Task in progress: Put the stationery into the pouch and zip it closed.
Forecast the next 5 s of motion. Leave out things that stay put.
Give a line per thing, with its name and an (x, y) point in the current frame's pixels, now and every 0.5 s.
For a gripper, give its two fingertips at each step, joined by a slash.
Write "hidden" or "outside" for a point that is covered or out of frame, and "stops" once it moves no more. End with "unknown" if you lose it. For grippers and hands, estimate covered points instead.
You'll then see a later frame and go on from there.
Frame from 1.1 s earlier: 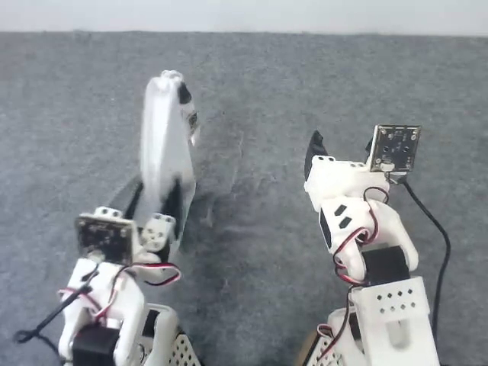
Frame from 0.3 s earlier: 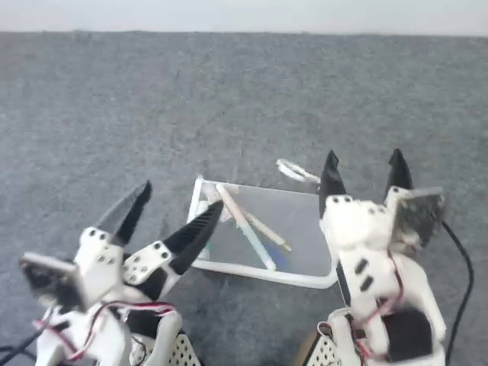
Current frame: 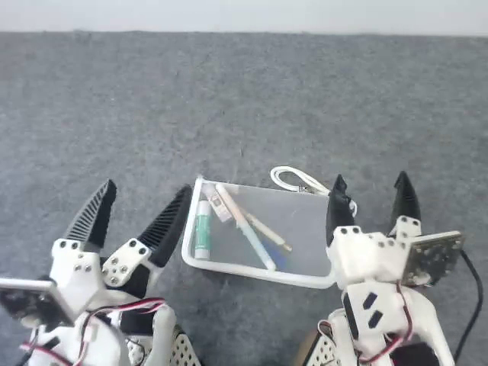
left gripper: (111, 179)/(189, 185) (116, 182)/(135, 181) (136, 208)/(143, 207) (137, 215)/(144, 215) (134, 233)/(141, 232) stops
right gripper: (339, 174)/(403, 171) (334, 208)/(341, 210) (320, 229)/(326, 227) (325, 247)/(331, 245) (363, 260)/(368, 261) stops

